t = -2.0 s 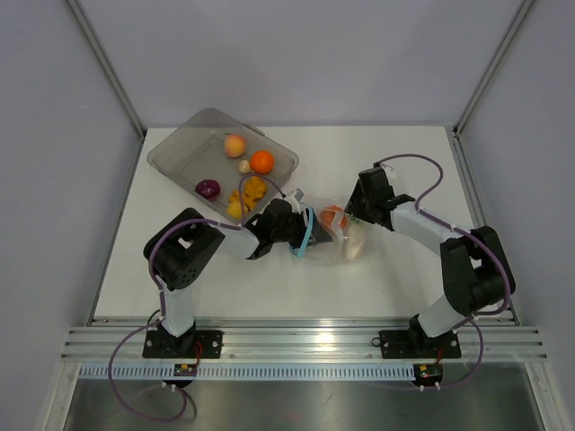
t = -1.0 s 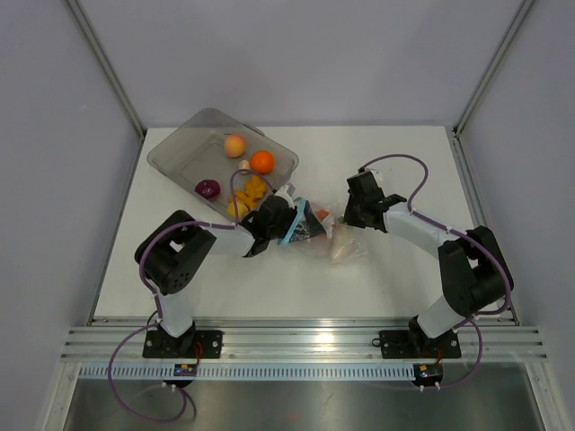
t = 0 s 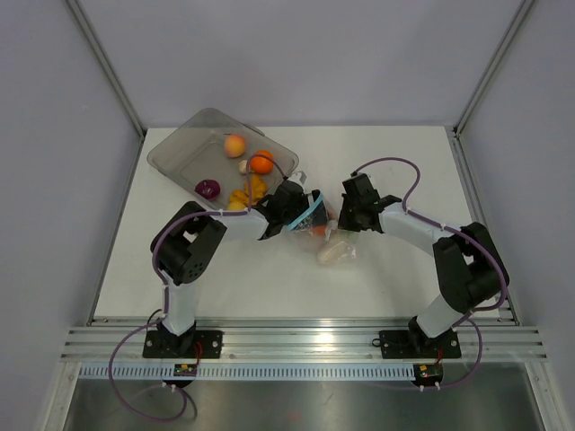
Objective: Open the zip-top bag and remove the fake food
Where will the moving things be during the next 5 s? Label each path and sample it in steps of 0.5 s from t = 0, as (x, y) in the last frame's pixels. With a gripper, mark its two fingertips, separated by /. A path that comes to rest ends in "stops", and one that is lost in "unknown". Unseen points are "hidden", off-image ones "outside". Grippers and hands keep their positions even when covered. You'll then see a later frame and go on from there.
clear zip-top bag with blue seal: (326, 228) (327, 228) (332, 225) (338, 230) (337, 228) (337, 229) (338, 231) (338, 231) stops
red-orange ribbed fake tomato: (322, 224) (323, 224) (320, 226) (308, 218) (285, 204) (241, 189) (245, 197) (264, 181) (269, 177) stops
white fake radish with green leaves: (335, 247) (337, 247) (349, 235) (354, 235) stops
robot's left gripper: (310, 223)/(330, 220) (311, 223)/(330, 220) (307, 225)/(327, 223) (296, 217)/(316, 214) (270, 203)/(291, 200) (226, 192)/(245, 182) (227, 198)/(249, 185) (228, 199)/(249, 185) (268, 212)/(283, 209) (284, 242)/(292, 239) (308, 250)/(315, 247)
robot's right gripper: (341, 226)/(341, 226) (345, 225)/(345, 225) (365, 218)/(365, 218) (371, 217)/(371, 217) stops

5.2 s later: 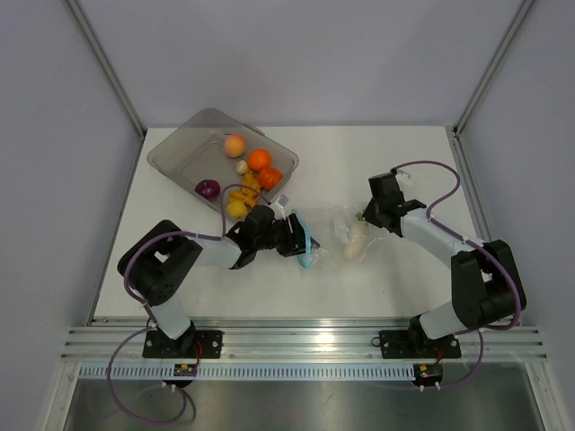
white fake radish with green leaves: (357, 237) (360, 237) (363, 236) (364, 235) (364, 232) (363, 229) (361, 226) (357, 224) (348, 225) (337, 227) (339, 229)
robot's left gripper: (311, 249)/(319, 245) (315, 243)/(323, 240) (315, 242)/(324, 239) (314, 243)/(324, 240) (315, 243)/(326, 239) (314, 244)/(327, 241) (315, 243)/(329, 240) (317, 240)/(332, 237) (319, 239)/(335, 236) stops
robot's right gripper: (369, 216)/(369, 216) (366, 208)/(382, 216) (372, 215)/(392, 226) (378, 232)/(382, 234) (376, 234)/(378, 235) (370, 235)/(370, 235) (370, 221)/(382, 228) (364, 213)/(373, 218) (344, 214)/(356, 220) (331, 218)/(344, 224) (339, 220)/(353, 227)

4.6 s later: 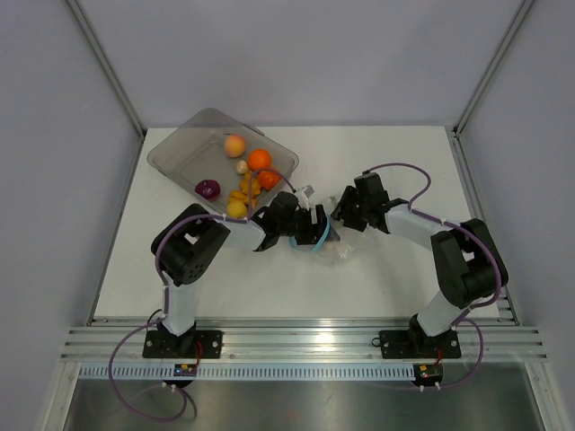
clear zip-top bag with blue seal: (331, 232) (335, 233) (337, 233) (336, 233) (335, 233) (336, 233) (336, 227) (333, 232) (337, 233) (338, 233) (348, 236)
robot's right gripper: (331, 218)/(344, 224) (341, 220)/(355, 227) (346, 223)/(356, 226) (350, 223)/(350, 223) (347, 223)/(347, 223) (347, 224)/(347, 224) (358, 215)/(358, 215) (357, 218)/(357, 218) (353, 221)/(353, 221) (352, 221)/(352, 221) (369, 221)/(369, 221)

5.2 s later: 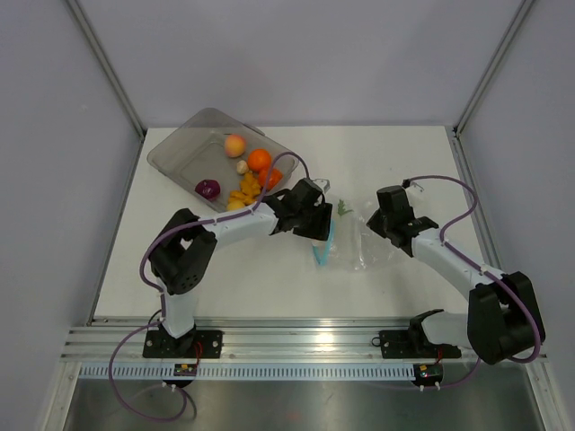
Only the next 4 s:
clear zip-top bag with blue seal: (355, 237) (359, 231) (361, 224) (361, 212) (357, 195) stops
white fake radish with green leaves: (326, 224) (305, 212) (278, 193) (255, 179) (232, 173) (224, 170) stops
robot's left gripper: (315, 235)/(329, 238) (294, 230)/(309, 235) (273, 204)/(289, 206) (247, 190)/(263, 187) (226, 178)/(242, 173) (220, 178)/(236, 173) (219, 186)/(242, 178) (211, 198)/(238, 187) (216, 218)/(241, 209)
robot's right gripper: (373, 222)/(373, 222) (383, 224)/(383, 224) (384, 221)/(384, 221) (374, 187)/(374, 187) (368, 175)/(372, 179) (362, 166)/(381, 179) (364, 168)/(383, 182) (354, 184)/(374, 195) (363, 206)/(384, 212)

